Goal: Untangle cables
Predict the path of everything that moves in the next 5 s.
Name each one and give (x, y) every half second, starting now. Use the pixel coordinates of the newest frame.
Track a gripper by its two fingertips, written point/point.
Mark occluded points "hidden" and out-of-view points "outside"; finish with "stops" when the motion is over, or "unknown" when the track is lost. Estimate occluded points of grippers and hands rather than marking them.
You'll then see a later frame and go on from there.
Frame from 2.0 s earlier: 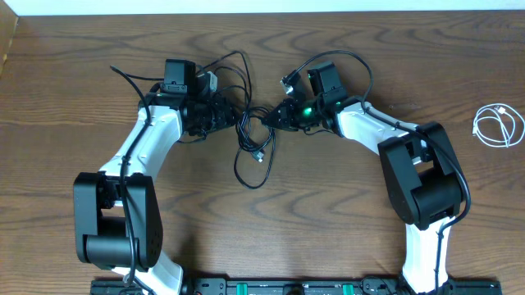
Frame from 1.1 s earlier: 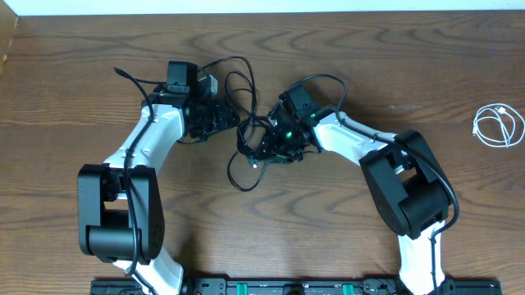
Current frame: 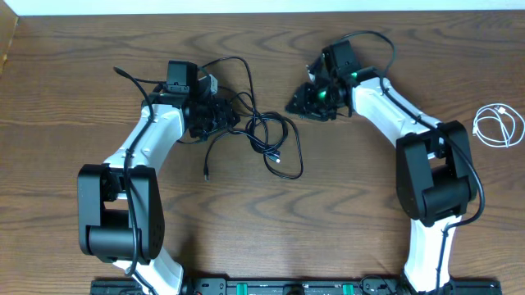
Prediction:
tangled black cables: (261, 136) (255, 136) (253, 137) (252, 137) (251, 137) (249, 135) (247, 132) (246, 129) stops
robot's right gripper: (286, 109)/(299, 114) (262, 131)/(285, 140) (264, 140)/(289, 154) (263, 139)/(281, 153) (268, 141)/(280, 151) (263, 135)/(274, 145) (272, 138)/(272, 138) (263, 118)/(264, 118) (259, 117)/(266, 115) stops

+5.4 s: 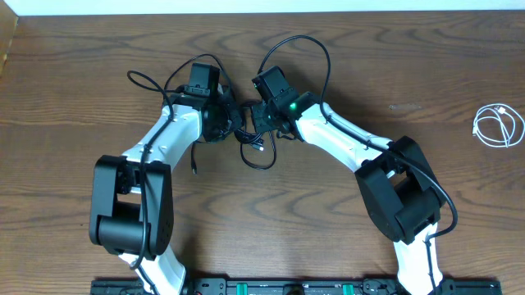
robot's left gripper: (234, 123)/(243, 118) (233, 127)/(243, 122) (232, 127)/(241, 122) (234, 128)/(242, 123) (233, 129)/(240, 125) (237, 129)/(239, 128) (236, 129)/(237, 128) (235, 129)/(236, 128) (239, 127)/(240, 126) (259, 120)/(260, 119) (237, 113)/(237, 113)
robot's right gripper: (258, 117)/(265, 115) (256, 118)/(264, 117) (254, 120)/(262, 118) (254, 120)/(262, 118) (254, 119)/(263, 118) (256, 119)/(263, 118) (259, 127)/(265, 126) (263, 129)/(263, 129) (265, 128)/(265, 128) (267, 127)/(267, 127) (269, 125)/(269, 125)

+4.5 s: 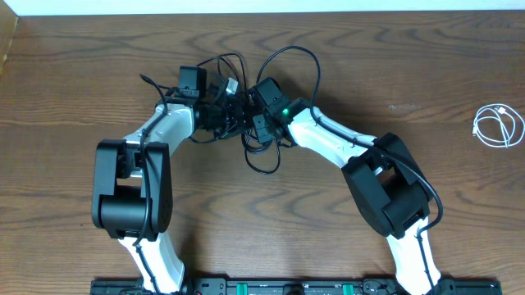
tangled black cables: (253, 126) (250, 123) (243, 125) (243, 125) (243, 125) (245, 128) (245, 128) (245, 128) (245, 128) (243, 127) (238, 128)
robot's left gripper: (259, 120)/(260, 119) (237, 113)/(237, 113) (209, 128)/(210, 128) (201, 131)/(212, 120) (218, 131)/(230, 122) (234, 132)/(244, 127) (234, 132)/(242, 127) (232, 133)/(239, 129) (235, 131)/(236, 130) (232, 127)/(233, 127) (212, 126)/(214, 124)

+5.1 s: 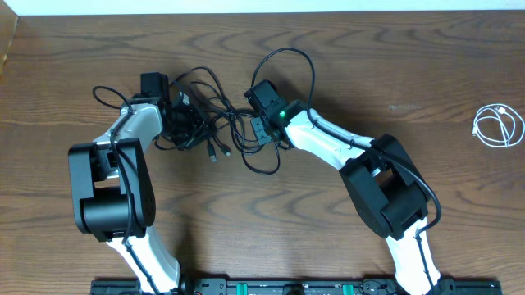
tangled black cables: (237, 128) (236, 129) (235, 130) (236, 132) (238, 134) stops
robot's left gripper: (212, 127)/(213, 126) (211, 129)/(214, 126) (211, 130)/(215, 126) (213, 126)/(218, 121) (216, 125)/(228, 118) (225, 126)/(239, 122) (223, 125)/(238, 120) (226, 124)/(236, 121) (232, 125)/(233, 124) (225, 114)/(226, 114) (223, 114)/(224, 114)
robot's right gripper: (263, 128)/(275, 124) (242, 105)/(277, 92) (242, 97)/(279, 80) (242, 97)/(279, 80) (242, 96)/(279, 80) (242, 97)/(279, 80) (239, 91)/(275, 75) (271, 80)/(309, 77) (278, 116)/(300, 115) (268, 118)/(277, 117) (265, 125)/(276, 123)

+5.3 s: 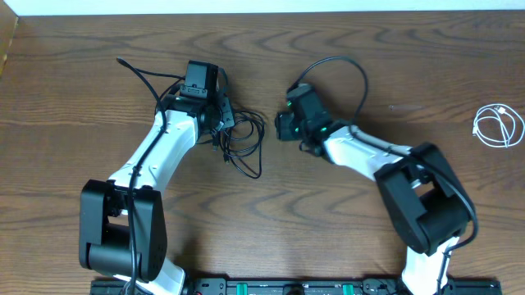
robot's right gripper: (276, 120)/(293, 119) (260, 109)/(274, 113) (255, 124)/(263, 126) (269, 122)/(274, 123) (260, 118)/(275, 120) (256, 112)/(272, 115) (254, 114)/(278, 117) (252, 104)/(276, 108) (256, 119)/(268, 123) (248, 127)/(257, 131) (244, 135)/(254, 140)

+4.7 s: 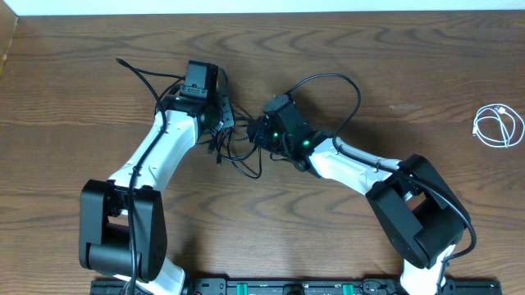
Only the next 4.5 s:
tangled black cables: (236, 138) (235, 138) (239, 136) (241, 129) (240, 118) (240, 122) (237, 124) (231, 130) (235, 130) (237, 131)
robot's left gripper: (221, 114)/(223, 114) (221, 114)/(223, 114) (221, 114)/(223, 114) (220, 114)/(222, 114) (217, 115)/(218, 115) (214, 115)/(215, 115) (180, 123)/(182, 123) (163, 128)/(164, 127) (162, 130)/(167, 125) (154, 138)/(179, 115)
robot's right gripper: (248, 130)/(258, 135) (248, 138)/(249, 139) (252, 135)/(252, 135) (258, 111)/(258, 111) (285, 82)/(285, 82) (307, 94)/(307, 94) (320, 100)/(320, 100) (326, 113)/(326, 113) (318, 120)/(330, 120) (301, 96)/(326, 96)

